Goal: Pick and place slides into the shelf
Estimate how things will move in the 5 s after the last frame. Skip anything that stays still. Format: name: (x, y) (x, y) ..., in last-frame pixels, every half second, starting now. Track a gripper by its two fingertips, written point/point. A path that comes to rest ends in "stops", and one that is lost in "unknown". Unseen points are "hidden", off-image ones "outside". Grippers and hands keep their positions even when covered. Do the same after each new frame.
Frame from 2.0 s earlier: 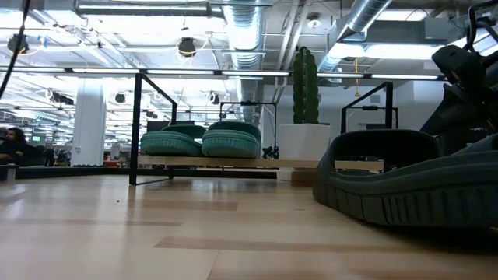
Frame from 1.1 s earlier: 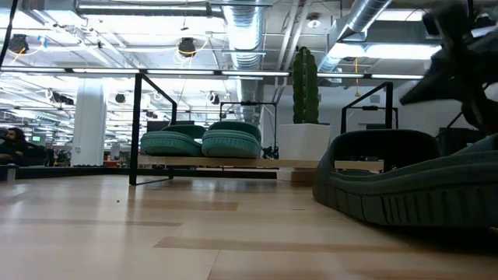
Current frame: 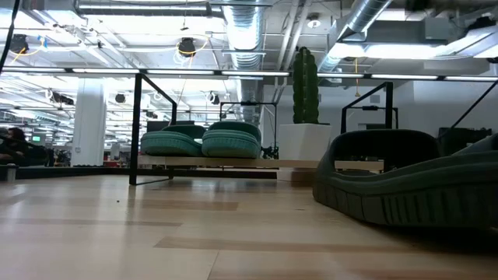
black slide sandal: (411, 180) (411, 180) (411, 180) (411, 180) (411, 180) (411, 180) (410, 185) (407, 177) (407, 138) (406, 98) (361, 97)
robot's right gripper: outside outside outside outside outside outside/(454, 84) outside/(445, 225) outside/(447, 275) (471, 231)/(470, 231) (436, 73)/(436, 73) (345, 68)/(345, 68)

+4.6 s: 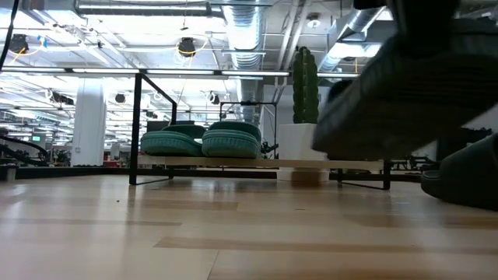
black slide sandal: (406, 90) (350, 99) (293, 107) (299, 111) (304, 115) (308, 119) (306, 122) (305, 124) (303, 128) (309, 140) (306, 143)
green slide sandal: (231, 141) (231, 141) (231, 141) (236, 141) (241, 141) (245, 142) stops
robot's right gripper: (423, 60)/(423, 60) (330, 70)/(330, 70) (283, 87)/(283, 87) (276, 81)/(276, 81) (288, 72)/(288, 72) (306, 114)/(306, 114) (308, 115)/(308, 115) (305, 117)/(305, 117) (295, 120)/(295, 120) (307, 147)/(307, 147) (301, 147)/(301, 147)

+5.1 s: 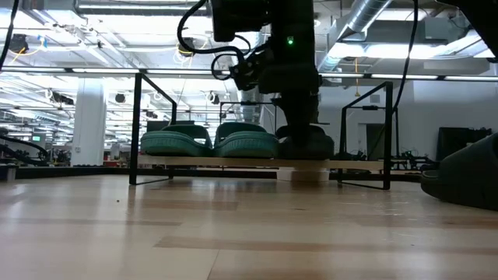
robot's right gripper: (297, 147)/(297, 147) (295, 150)/(298, 144) (280, 85)/(287, 90) outside/(234, 35) (254, 45)/(258, 51) (270, 97)/(270, 97) (274, 119)/(274, 119) (264, 121)/(264, 121) (267, 120)/(267, 120) (271, 149)/(271, 149) (266, 151)/(266, 151)

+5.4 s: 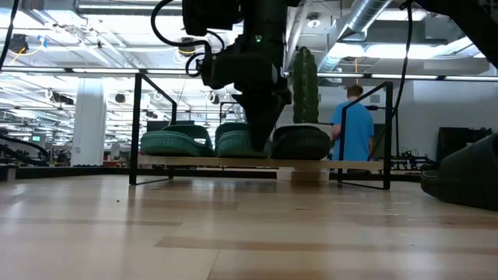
green slide sandal: (243, 141) (237, 140) (235, 141) stops
robot's right gripper: (256, 151)/(256, 151) (240, 143)/(240, 143) (234, 131)/(234, 131) (235, 93)/(235, 93) (249, 94)/(249, 94) (277, 108)/(277, 108) (278, 126)/(278, 126) (266, 125)/(266, 125) (266, 130)/(266, 130) (267, 146)/(267, 146) (261, 145)/(261, 145)

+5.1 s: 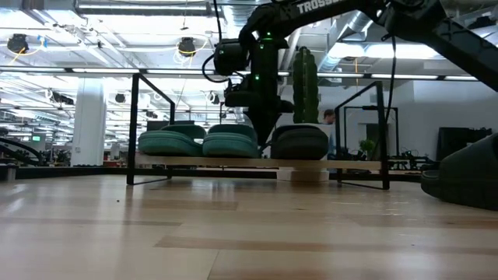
black slide sandal: (299, 143) (299, 143) (299, 143) (299, 143) (299, 143) (299, 143) (297, 143) (289, 143) (284, 142) stops
robot's right gripper: (259, 144)/(259, 144) (271, 137)/(271, 137) (292, 104)/(292, 104) (309, 100)/(309, 100) (323, 110)/(323, 110) (328, 127)/(328, 127) (331, 145)/(331, 145) (315, 142)/(315, 142) (308, 142)/(308, 142) (307, 142)/(307, 142) (309, 114)/(309, 114)

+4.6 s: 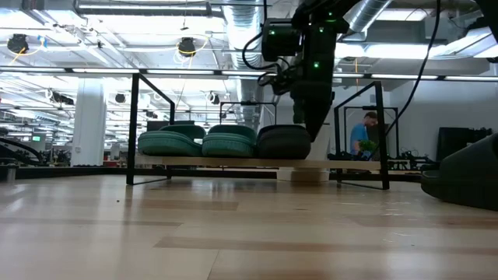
black slide sandal: (473, 176) (473, 176) (473, 176) (473, 176) (473, 176) (473, 176) (473, 169) (474, 173) (479, 172) (489, 149) (481, 128)
robot's right gripper: (308, 141)/(308, 141) (308, 91)/(308, 91) outside outside outside outside outside outside outside outside outside

